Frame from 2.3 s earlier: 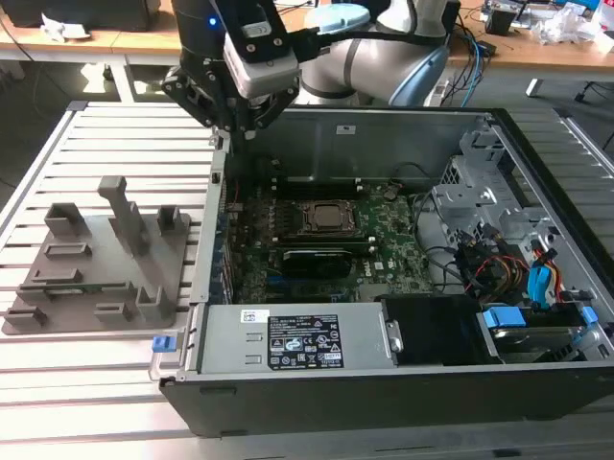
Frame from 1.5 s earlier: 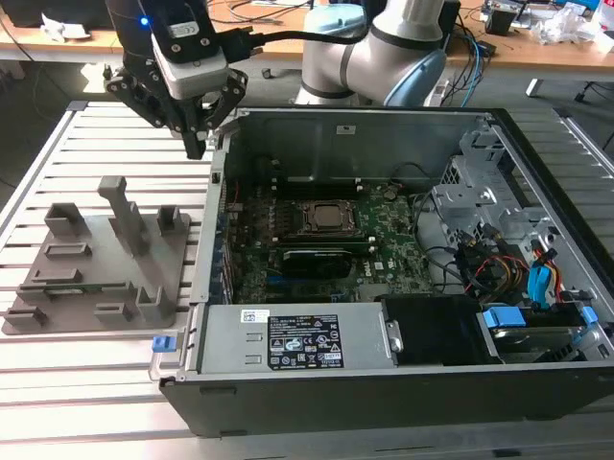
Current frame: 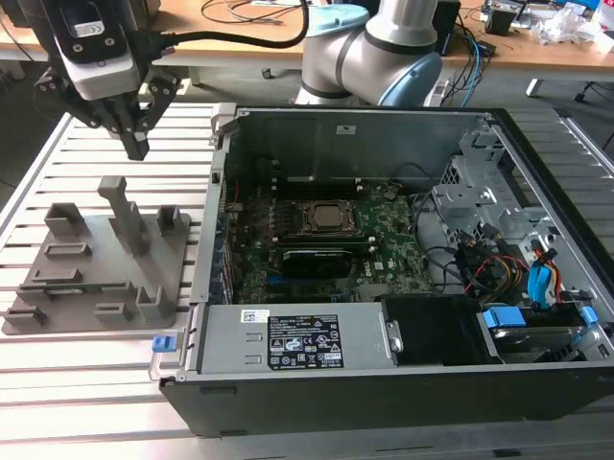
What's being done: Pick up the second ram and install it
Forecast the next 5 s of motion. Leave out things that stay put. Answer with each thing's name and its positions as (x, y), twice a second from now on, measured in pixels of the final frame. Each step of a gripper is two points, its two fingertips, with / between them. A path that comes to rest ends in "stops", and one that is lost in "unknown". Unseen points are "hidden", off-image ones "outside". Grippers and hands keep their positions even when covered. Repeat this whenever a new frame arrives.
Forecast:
gripper: (139, 172)/(138, 172) (121, 173)/(120, 173) (103, 174)/(103, 174) (81, 175)/(80, 175) (65, 176)/(64, 176) (53, 177)/(53, 177) (45, 188)/(44, 188) (39, 192)/(38, 192) (38, 195)/(37, 195) (35, 202)/(35, 202) (35, 202)/(35, 202)

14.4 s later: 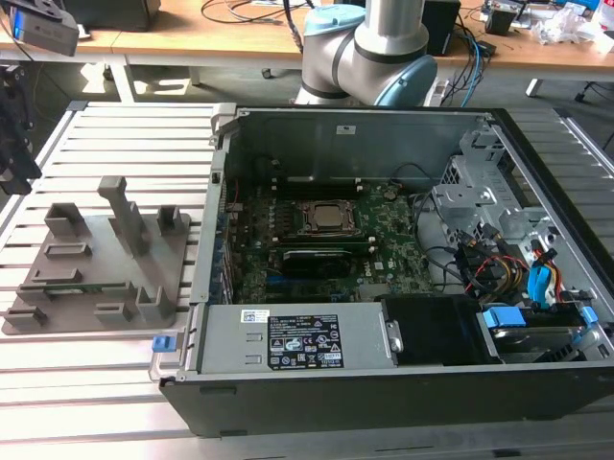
gripper: (35, 197)/(27, 211) (38, 201)/(31, 216) (41, 205)/(33, 220) (42, 207)/(35, 221) (43, 209)/(36, 223) (44, 210)/(37, 224) (45, 212)/(38, 226) (46, 214)/(39, 228) (48, 216)/(41, 230) (49, 217)/(42, 231) (51, 220)/(44, 234)

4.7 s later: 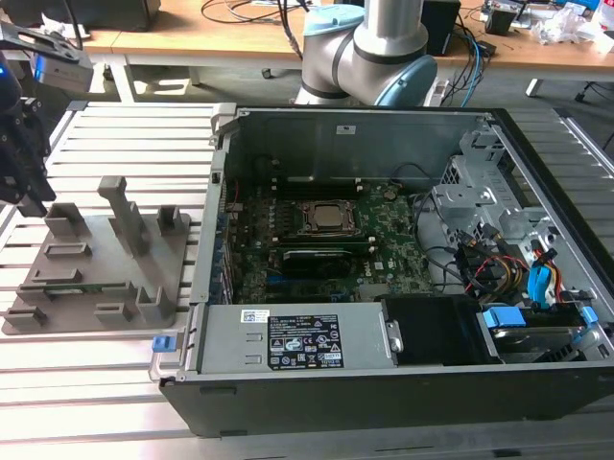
gripper: (49, 218)/(42, 232) (51, 221)/(45, 235) (53, 224)/(47, 238) (55, 226)/(48, 240) (56, 228)/(50, 242) (57, 230)/(51, 244) (58, 231)/(52, 245) (60, 233)/(54, 247) (61, 235)/(55, 249) (62, 237)/(57, 251) (64, 240)/(58, 253)

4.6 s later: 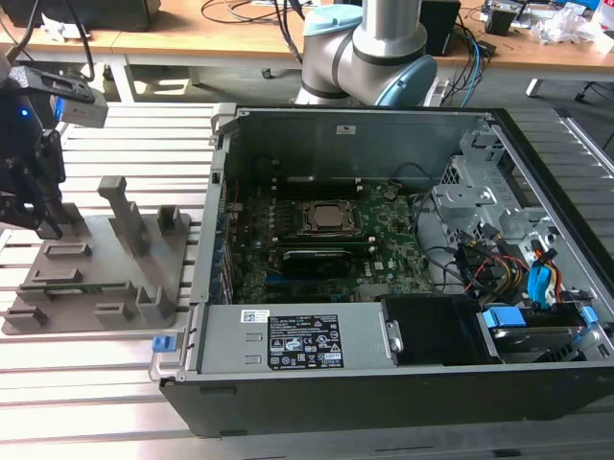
gripper: (63, 238)/(57, 252) (64, 240)/(58, 254) (66, 243)/(60, 256) (68, 245)/(62, 259) (70, 253)/(64, 267) (72, 256)/(67, 270) (76, 262)/(71, 276) (78, 265)/(73, 279) (80, 267)/(74, 280) (81, 270)/(76, 283) (83, 272)/(78, 285)

